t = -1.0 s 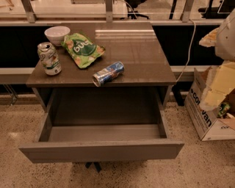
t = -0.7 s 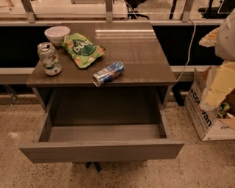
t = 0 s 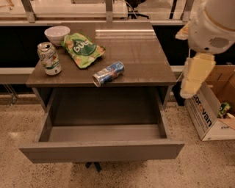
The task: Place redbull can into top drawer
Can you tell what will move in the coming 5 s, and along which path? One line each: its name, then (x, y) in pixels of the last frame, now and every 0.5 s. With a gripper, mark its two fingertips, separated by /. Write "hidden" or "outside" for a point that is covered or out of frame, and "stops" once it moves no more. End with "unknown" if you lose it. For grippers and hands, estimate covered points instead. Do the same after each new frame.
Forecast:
blue and silver Red Bull can: (109, 74) (109, 74) (109, 74) (109, 74) (110, 75) (115, 73) (125, 63) (136, 53) (139, 51) (134, 65) (121, 91)
robot gripper with yellow fingers: (185, 96)/(177, 37) (157, 82)/(143, 28) (131, 77)/(112, 29) (117, 92)/(96, 49) (111, 97)/(95, 67) (108, 93)/(99, 75) (114, 80)/(107, 64) (120, 68)/(115, 54) (121, 64)/(117, 51) (116, 75)/(113, 61) (102, 94)/(102, 81)

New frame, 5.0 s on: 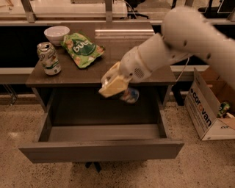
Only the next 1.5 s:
blue and silver Red Bull can: (121, 91) (102, 116) (87, 128) (82, 125)
robot gripper with yellow fingers: (102, 94)/(102, 81) (84, 117)/(85, 106) (67, 132)/(70, 120) (62, 130)/(65, 119)

